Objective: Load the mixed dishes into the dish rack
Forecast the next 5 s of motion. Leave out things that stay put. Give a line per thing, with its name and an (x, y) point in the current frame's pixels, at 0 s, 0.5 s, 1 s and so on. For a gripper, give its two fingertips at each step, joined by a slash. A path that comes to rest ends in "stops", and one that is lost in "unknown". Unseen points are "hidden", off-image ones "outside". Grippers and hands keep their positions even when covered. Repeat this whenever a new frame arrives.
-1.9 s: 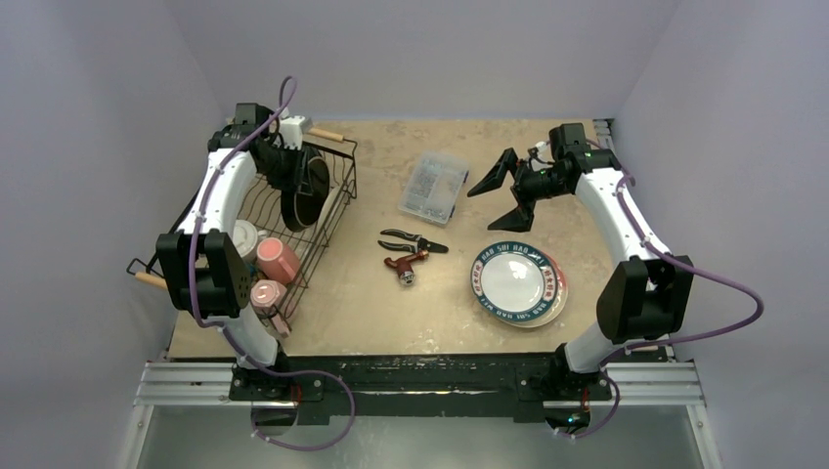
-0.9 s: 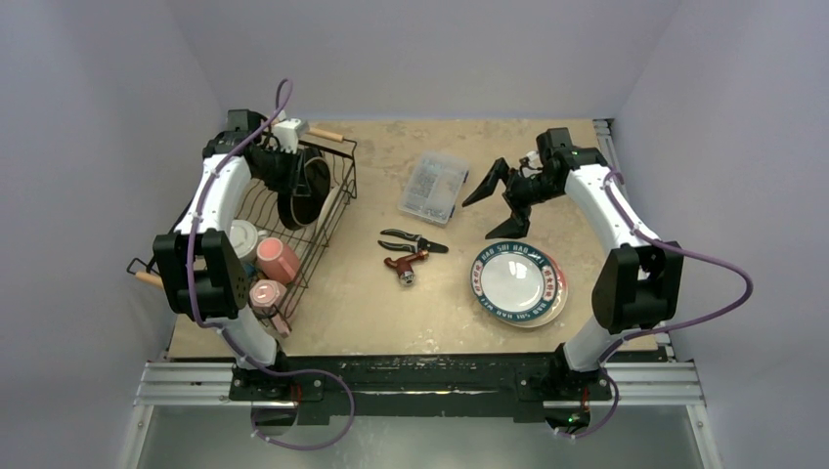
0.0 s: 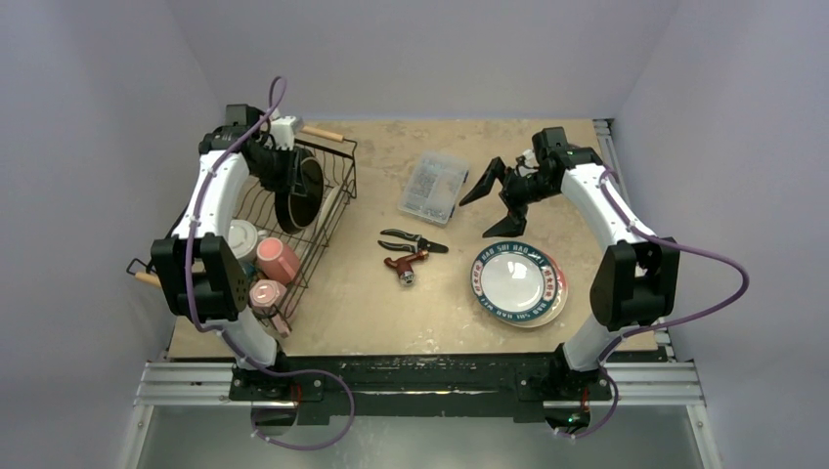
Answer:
dark-backed plate with red rim: (299, 190) (295, 176) (290, 161) (324, 156) (356, 175) (348, 187) (318, 178) (291, 173) (332, 168) (365, 158) (393, 145)
left gripper: (303, 184)/(290, 184) (297, 169)/(286, 174) (292, 153)/(281, 163) (318, 148)/(313, 164) (344, 169)/(343, 180) (339, 181)/(336, 192) (314, 170)/(304, 182) (295, 169)/(279, 177) (331, 162)/(315, 176) (358, 150)/(342, 168) (381, 135)/(366, 157)
right gripper: (459, 205)/(483, 236) (451, 194)/(476, 221) (444, 184)/(469, 206) (423, 174)/(449, 186) (421, 163)/(449, 173) (405, 174)/(437, 194) (389, 191)/(422, 220) (394, 195)/(424, 228) (383, 198)/(407, 227) (394, 170)/(419, 204) (413, 131)/(442, 174)

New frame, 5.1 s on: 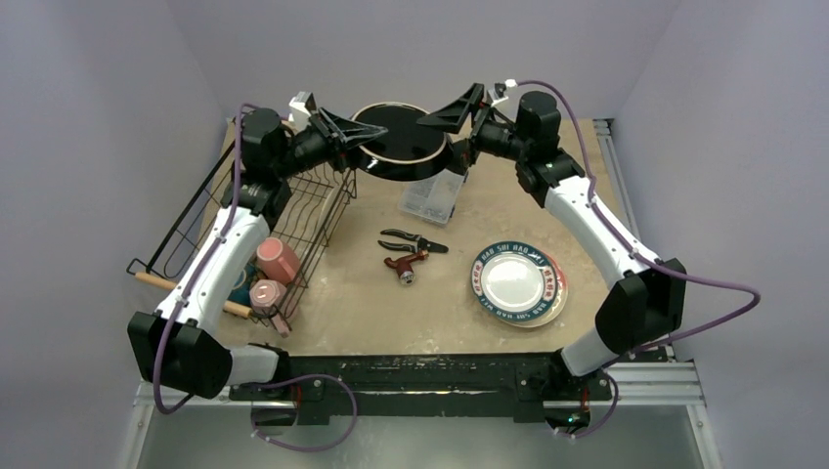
dark-backed plate with red rim: (402, 141) (352, 129) (281, 133) (242, 151) (235, 162) (235, 166) (234, 167) (232, 172) stops
left gripper: (387, 131)/(373, 154) (352, 130)/(333, 141) (288, 143)/(270, 142) (247, 158)/(232, 157) (239, 165)/(224, 163) (238, 165)/(222, 163) (237, 165)/(221, 163) (233, 166)/(217, 164) (225, 162)/(208, 166) (217, 152)/(206, 171) (210, 139)/(210, 176)
right gripper: (418, 120)/(448, 166) (436, 121)/(461, 157) (463, 151)/(492, 170) (473, 180)/(510, 190) (472, 181)/(509, 190) (471, 178)/(506, 184) stops

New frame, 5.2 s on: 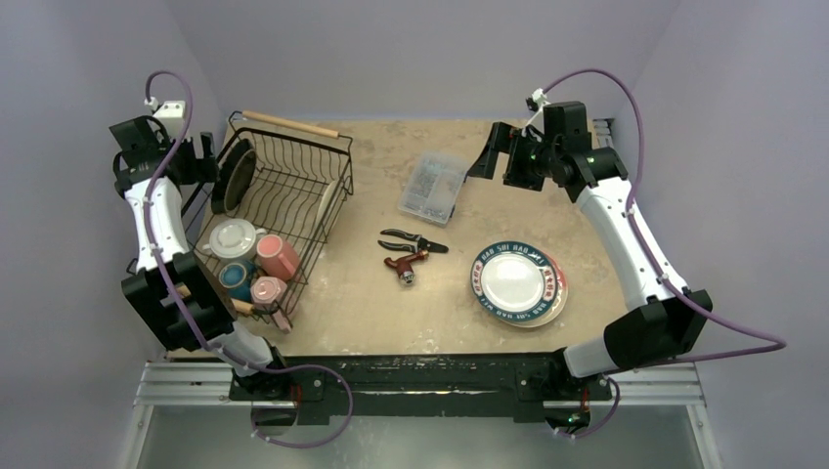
dark-backed plate with red rim: (233, 176) (260, 194) (260, 194) (259, 194) (256, 190) (246, 184) (243, 169) (282, 154) (347, 161) (404, 167) (406, 168)
left gripper: (207, 133)/(211, 179) (240, 141)/(239, 180) (290, 158)/(279, 183) (310, 191)/(293, 201) (313, 193)/(296, 197) (294, 195)/(279, 190) (271, 189)/(255, 187) (286, 164)/(274, 177) (332, 167)/(317, 175) (371, 168)/(350, 169) (362, 151)/(314, 135)
right gripper: (466, 175)/(503, 183) (466, 175)/(503, 183) (466, 175)/(503, 183) (466, 175)/(503, 183) (466, 175)/(503, 183) (466, 174)/(502, 182) (464, 170)/(498, 177) (455, 165)/(486, 168) (447, 165)/(469, 159) (439, 164)/(454, 152) (432, 156)/(445, 153)

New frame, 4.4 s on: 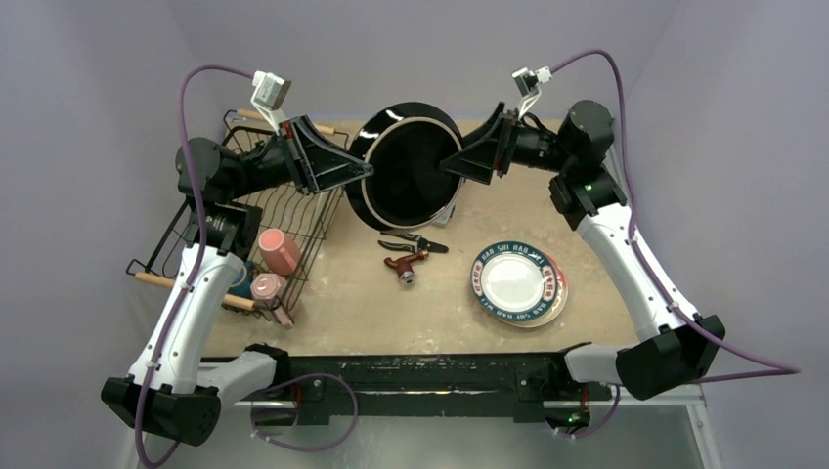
dark-backed plate with red rim: (404, 167) (405, 168) (407, 168) (417, 177) (417, 172) (417, 172) hidden hidden hidden (231, 174) (231, 174)
left gripper: (372, 170)/(355, 174) (363, 153)/(318, 140) (355, 136)/(282, 106) (362, 215)/(325, 166) (429, 186)/(417, 160) (404, 181)/(392, 168) (321, 184)/(307, 176) (257, 177)/(242, 172) (247, 174)/(233, 170) (242, 172)/(227, 170) (239, 167)/(215, 167)
right gripper: (440, 165)/(455, 152) (433, 157)/(446, 153) (425, 149)/(438, 154) (431, 157)/(438, 175) (423, 162)/(432, 177) (432, 145)/(442, 164) (457, 101)/(470, 131) (474, 101)/(495, 127) (481, 136)/(509, 156) (489, 153)/(518, 171) (489, 151)/(518, 170)

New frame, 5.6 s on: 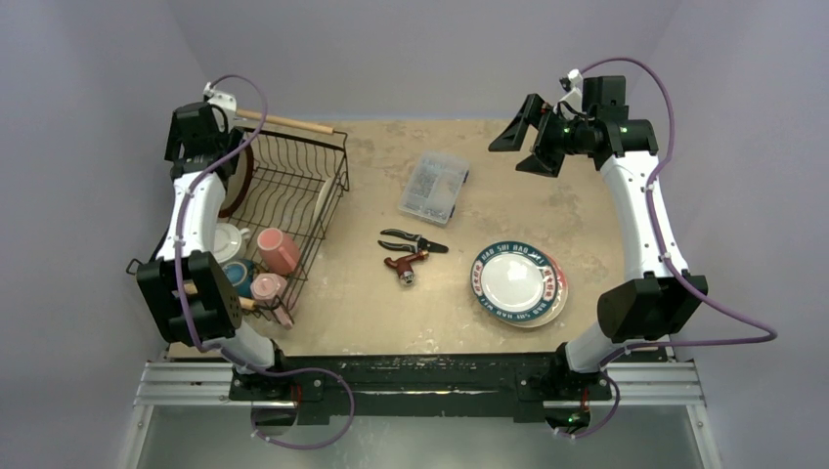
dark-backed plate with red rim: (233, 176) (254, 190) (271, 202) stops
left gripper: (238, 141)/(171, 154) (229, 128)/(154, 126) (252, 146)/(193, 151) (289, 174)/(264, 179) (289, 178)/(270, 185) (276, 177)/(257, 185) (263, 175)/(245, 185) (287, 174)/(267, 181) (313, 174)/(293, 174) (316, 179)/(297, 181) (287, 177)/(268, 191)
right gripper: (488, 150)/(516, 168) (488, 154)/(514, 173) (487, 158)/(513, 177) (486, 159)/(512, 178) (485, 160)/(511, 180) (485, 161)/(510, 181) (485, 162)/(509, 182) (483, 163)/(508, 183) (479, 166)/(505, 185) (475, 168)/(502, 188) (445, 172)/(476, 184)

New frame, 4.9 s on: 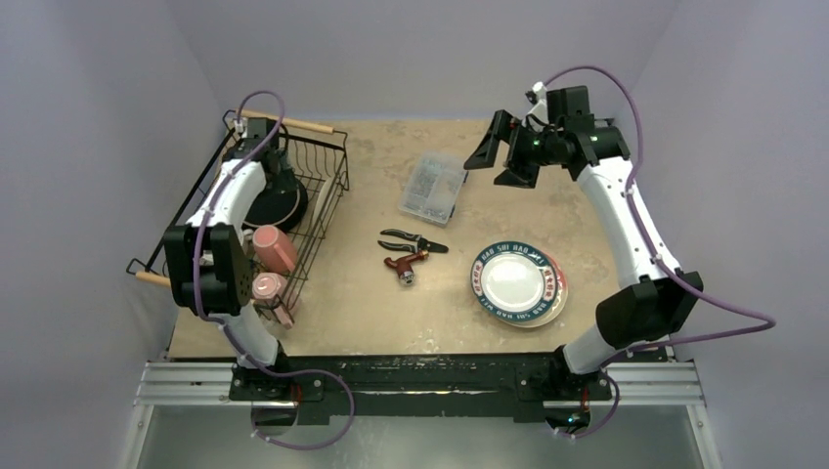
dark-backed plate with red rim: (268, 202) (268, 202) (268, 202) (271, 205) (282, 209) (290, 213) stops
black wire dish rack: (249, 218) (249, 218) (249, 218) (252, 220) (264, 224) (275, 227) stops
white two-handled cup: hidden (219, 241) (219, 241) (222, 244) (237, 252) (249, 259) stops
tall pink mug: (275, 249) (275, 249) (275, 249) (282, 253) (295, 258) (306, 262) stops
blue mug: hidden (236, 277) (236, 277) (240, 280) (255, 287) (268, 293) stops
pale pink mug with square handle: (271, 294) (271, 294) (271, 294) (275, 296) (293, 302) (308, 307) stops
small cream plate: (323, 201) (323, 201) (323, 201) (325, 204) (331, 216) (335, 227) stops
left gripper: (288, 175)/(268, 185) (286, 183)/(268, 208) (309, 198)/(322, 237) (325, 202)/(338, 244) (290, 179)/(311, 223) (260, 156)/(284, 201) (253, 152)/(271, 193) (257, 154)/(269, 194) (262, 159)/(273, 196) (262, 168)/(275, 201) (262, 178)/(276, 205)
right gripper: (464, 167)/(494, 183) (389, 185)/(424, 188) (382, 192)/(417, 193) (371, 183)/(404, 186) (343, 170)/(376, 175) (314, 167)/(343, 173) (297, 186)/(319, 204) (295, 194)/(316, 215) (287, 191)/(311, 215) (331, 182)/(358, 197) (381, 175)/(412, 176)

